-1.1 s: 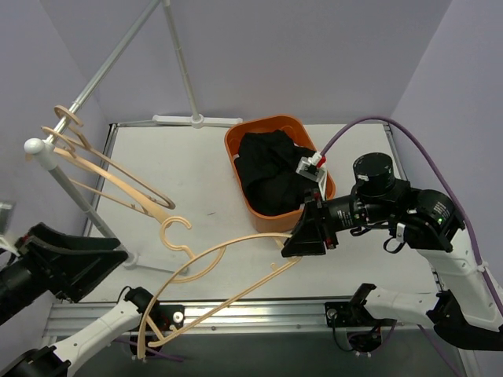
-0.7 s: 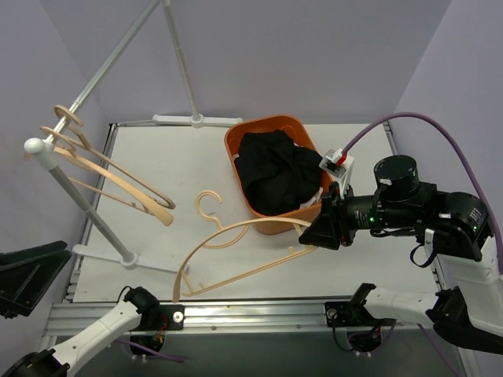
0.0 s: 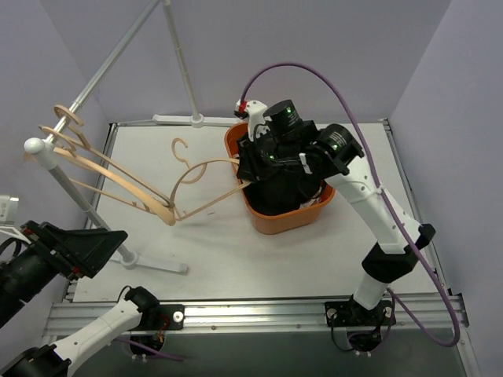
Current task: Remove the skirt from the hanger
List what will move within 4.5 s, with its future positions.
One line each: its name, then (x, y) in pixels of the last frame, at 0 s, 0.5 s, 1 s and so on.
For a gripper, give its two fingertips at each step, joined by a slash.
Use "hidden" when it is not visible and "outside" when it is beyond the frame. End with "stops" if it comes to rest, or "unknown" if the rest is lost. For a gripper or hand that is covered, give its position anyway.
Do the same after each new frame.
beige plastic hanger: (205, 182) (161, 155) (126, 143) (114, 133) (113, 121) (115, 112) (124, 112) (131, 114) (134, 111) (139, 112)
light beige hanger: (104, 178) (103, 177) (102, 177) (100, 175) (96, 170) (92, 166) stops
dark beige hanger: (108, 161) (107, 161) (106, 161) (105, 159) (104, 155) stops
robot's left gripper: (108, 229)/(126, 231) (123, 237)/(145, 240) (136, 242)/(159, 247) (138, 241)/(159, 247) (137, 242)/(158, 249) (143, 243)/(164, 250) (149, 241)/(169, 250) (153, 244)/(172, 251) (156, 247)/(173, 252) (173, 253)/(187, 247)
robot's right gripper: (238, 175)/(242, 173) (198, 149)/(202, 147) (167, 139)/(170, 137) (156, 133)/(159, 130) (156, 129)/(159, 125) (161, 121)/(164, 117) (172, 125)/(175, 122) (184, 135)/(191, 129) (220, 154)/(253, 144) (287, 236)/(315, 243)

